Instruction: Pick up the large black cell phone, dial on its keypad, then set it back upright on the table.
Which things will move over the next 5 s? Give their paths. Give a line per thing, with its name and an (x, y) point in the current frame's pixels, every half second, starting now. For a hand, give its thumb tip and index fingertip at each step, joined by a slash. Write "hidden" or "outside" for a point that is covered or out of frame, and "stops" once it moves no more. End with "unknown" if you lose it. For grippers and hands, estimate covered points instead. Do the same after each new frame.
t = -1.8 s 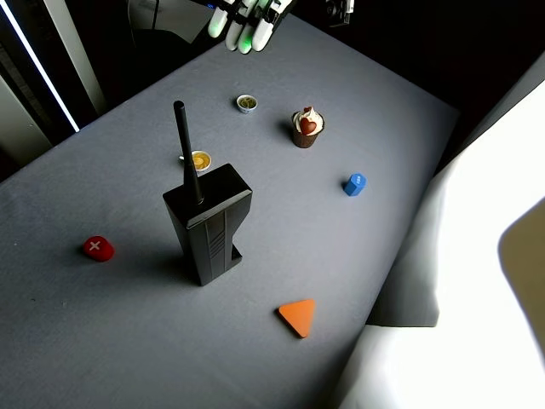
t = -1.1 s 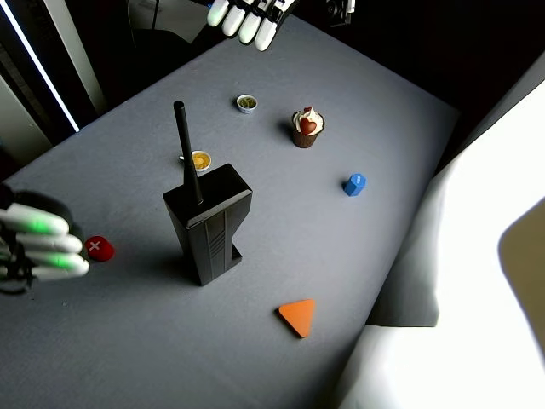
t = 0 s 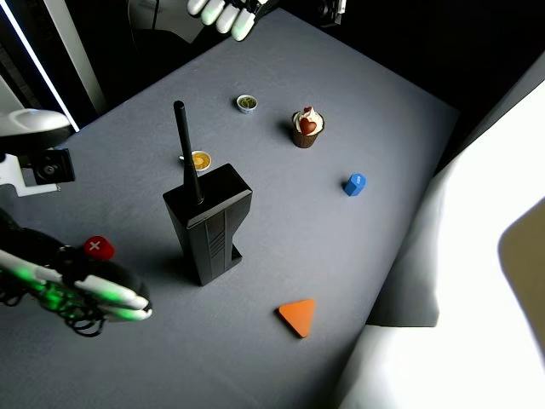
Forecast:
large black cell phone: (208, 219) (208, 219) (208, 219) (208, 219) (208, 219) (208, 219) (210, 216) (214, 210) (206, 197) (170, 154) (144, 105)
left robot hand: (68, 123)/(147, 303) (113, 144)/(164, 301) (150, 162)/(183, 304) (169, 169)/(203, 306) (186, 166)/(223, 296) (201, 160)/(243, 282) (213, 160)/(258, 245) (218, 160)/(260, 197) (207, 146)/(255, 179) (143, 93)/(230, 114) (94, 20)/(192, 20)
right robot hand: (213, 0)/(192, 13) (208, 0)/(186, 12) (207, 0)/(188, 20) (215, 0)/(201, 35) (222, 0)/(210, 43) (221, 0)/(208, 41) (215, 0)/(199, 28) (211, 0)/(192, 20) (212, 0)/(193, 25) (235, 10)/(205, 37) (265, 24)/(239, 64)

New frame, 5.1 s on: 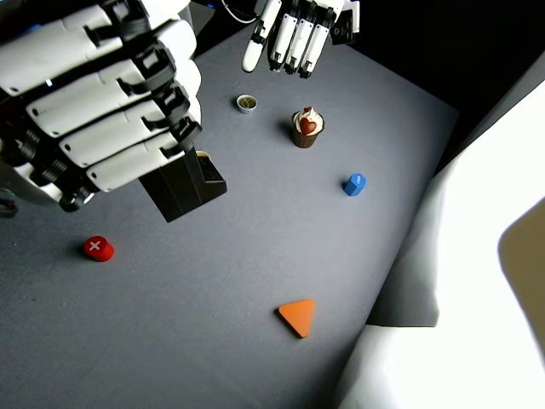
large black cell phone: (140, 95) (133, 75) (129, 71) (129, 64) (129, 59) (130, 62) (132, 63) (134, 56) (132, 50) (133, 64) (138, 91)
left robot hand: (85, 4)/(184, 0) (81, 0)/(175, 0) (77, 0)/(167, 0) (77, 0)/(166, 0) (77, 0)/(166, 0) (77, 0)/(166, 0) (79, 0)/(168, 0) (81, 0)/(171, 0) (81, 0)/(171, 0) (82, 13)/(174, 13) (86, 36)/(179, 35)
right robot hand: (271, 27)/(247, 70) (278, 38)/(256, 73) (269, 41)/(246, 69) (240, 41)/(205, 49) (216, 41)/(173, 32) (235, 43)/(193, 43) (253, 44)/(221, 47) (234, 42)/(197, 40) (216, 41)/(173, 35) (218, 36)/(178, 38) (223, 29)/(189, 42)

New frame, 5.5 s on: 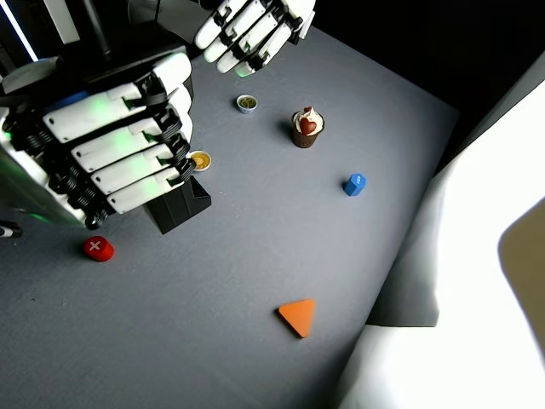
large black cell phone: (142, 118) (140, 143) (144, 181) (144, 199) (147, 207) (152, 211) (154, 208) stops
left robot hand: (89, 58)/(185, 56) (95, 87)/(180, 101) (126, 125)/(185, 153) (137, 147)/(185, 176) (142, 157)/(188, 186) (148, 163)/(192, 193) (152, 159)/(195, 189) (153, 160)/(197, 188) (153, 160)/(196, 187) stops
right robot hand: (228, 21)/(199, 45) (223, 10)/(202, 32) (234, 46)/(218, 73) (218, 43)/(206, 74) (212, 44)/(201, 74) (209, 49)/(199, 82) (204, 51)/(193, 84) (204, 48)/(194, 80) (195, 36)/(176, 70) (191, 33)/(170, 69) (192, 37)/(171, 74)

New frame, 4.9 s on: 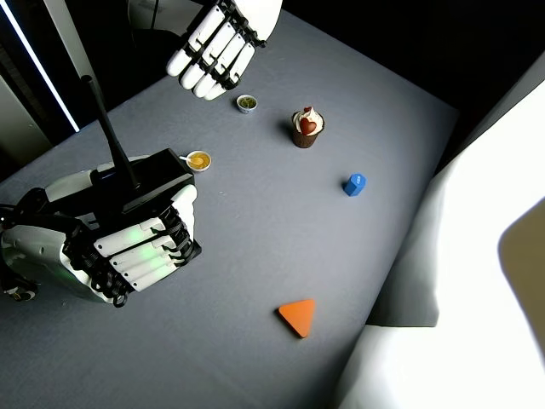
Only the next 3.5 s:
left robot hand: (149, 159)/(192, 186) (149, 159)/(192, 186) (148, 160)/(193, 186) (109, 137)/(194, 219) (69, 113)/(194, 252) (45, 86)/(154, 215) (25, 59)/(104, 162) (4, 31)/(54, 109)

